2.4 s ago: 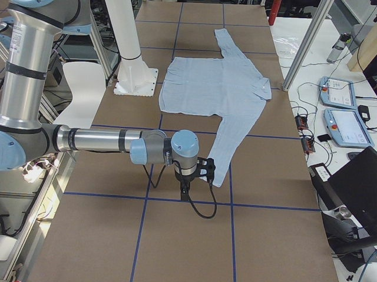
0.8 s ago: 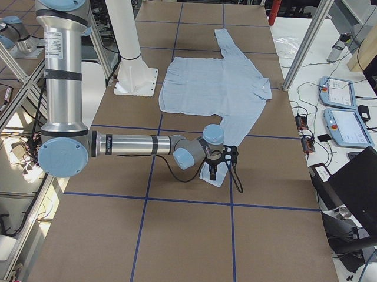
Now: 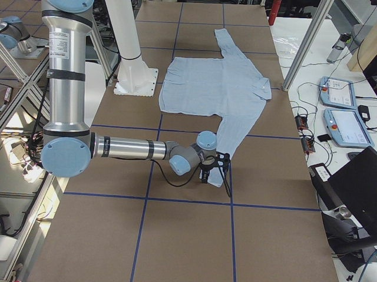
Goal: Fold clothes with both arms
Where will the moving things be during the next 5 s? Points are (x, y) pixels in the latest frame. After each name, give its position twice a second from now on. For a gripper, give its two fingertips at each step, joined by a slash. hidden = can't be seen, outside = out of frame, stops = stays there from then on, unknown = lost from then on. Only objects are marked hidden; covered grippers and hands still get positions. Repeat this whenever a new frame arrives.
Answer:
light blue long-sleeved shirt: (219, 94) (219, 94) (219, 94) (219, 93) (219, 91) (219, 89) (218, 88) (217, 86) stops
robot's right gripper: (208, 168)/(206, 181) (206, 170)/(204, 181) (205, 175)/(205, 177) (209, 166)/(209, 166) (224, 142)/(224, 142) (236, 107)/(236, 108) (234, 82)/(234, 82) (229, 63)/(229, 63) (221, 61)/(222, 61) (216, 59)/(218, 65) (217, 59)/(220, 68)

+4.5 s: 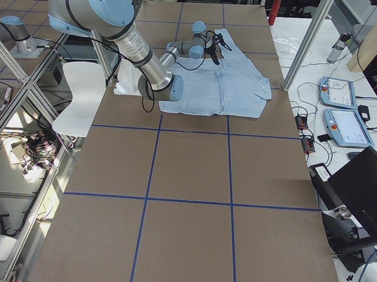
robot's left gripper: outside outside outside (220, 4)/(216, 8) (218, 15)/(216, 19) (216, 22)/(215, 26) (216, 22)/(215, 26) (216, 23)/(215, 26) (217, 24)/(216, 28) (217, 28)/(217, 32) (217, 30)/(216, 34)
robot's right gripper: (216, 59)/(218, 65) (217, 59)/(220, 68) (230, 75)/(232, 84) (240, 100)/(244, 111) (239, 132)/(247, 146) (232, 154)/(239, 170) (231, 156)/(238, 172) (229, 158)/(236, 174) stops

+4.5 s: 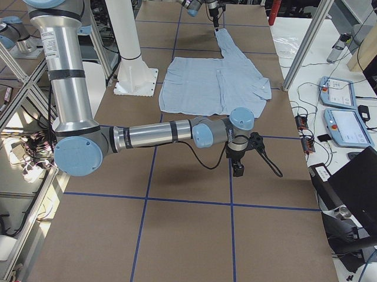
robot's left gripper: (217, 28)/(217, 32) (217, 30)/(216, 34) (216, 31)/(216, 34) (217, 33)/(216, 33) (220, 31)/(220, 32) (225, 39)/(225, 39) (222, 52)/(222, 52) (216, 65)/(216, 65) (217, 76)/(217, 76) (214, 85)/(215, 85) (203, 89)/(206, 91)

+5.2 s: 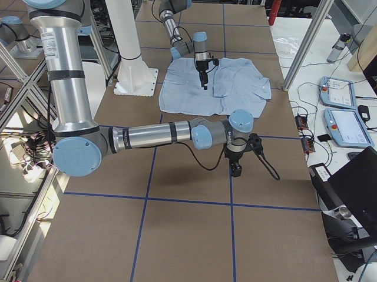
robot's left gripper: (203, 88)/(205, 91) (203, 78)/(204, 82) (198, 60)/(197, 64) (192, 51)/(192, 55) (182, 55)/(182, 61) (178, 57)/(178, 62) (177, 58)/(177, 63) (177, 61)/(177, 61) (177, 60)/(177, 60) stops
robot's right gripper: (227, 157)/(233, 174) (221, 137)/(224, 153) (201, 111)/(200, 125) (181, 100)/(178, 112) (173, 99)/(170, 111) (173, 99)/(169, 111) (172, 99)/(169, 111) (172, 99)/(169, 111) (170, 100)/(166, 111) (167, 103)/(163, 114) (163, 107)/(160, 116)

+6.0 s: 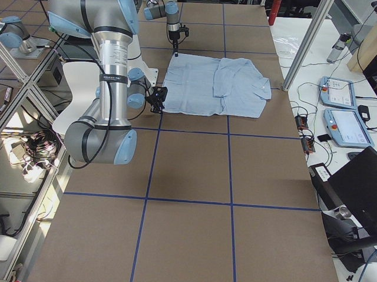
light blue long-sleeved shirt: (214, 87) (214, 87) (212, 86) (206, 85) (200, 84) (205, 84) (212, 84) (213, 85) stops
robot's left gripper: (177, 57)/(177, 57) (177, 57)/(177, 57) (174, 56)/(174, 56) (158, 51)/(158, 51) (156, 43)/(156, 43) (183, 40)/(183, 40) (205, 35)/(205, 35) (218, 46)/(218, 46) (223, 56)/(223, 56) stops
robot's right gripper: (164, 109)/(162, 114) (164, 110)/(163, 112) (164, 104)/(164, 104) (150, 90)/(150, 90) (149, 78)/(149, 78) (176, 73)/(176, 73) (201, 71)/(201, 71) (217, 86)/(217, 86) (224, 95)/(224, 95) (226, 98)/(226, 98) (223, 104)/(223, 104)

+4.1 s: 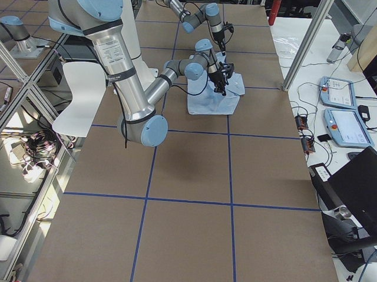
light blue long-sleeved shirt: (214, 86) (214, 86) (214, 86) (214, 86) (214, 86) (214, 86) (214, 86) (214, 86) (212, 83) (213, 78) (220, 71)
robot's left gripper: (224, 56)/(224, 56) (225, 55)/(226, 55) (225, 56)/(226, 57) (216, 48)/(216, 52) (204, 48)/(203, 52) (194, 55)/(194, 60) (192, 58)/(192, 62) (192, 60)/(192, 61) (194, 56)/(194, 56) (207, 48)/(207, 48) (228, 45)/(228, 46)
robot's right gripper: (225, 95)/(225, 95) (226, 99)/(226, 99) (222, 103)/(222, 103) (224, 99)/(223, 104) (224, 97)/(223, 107) stops

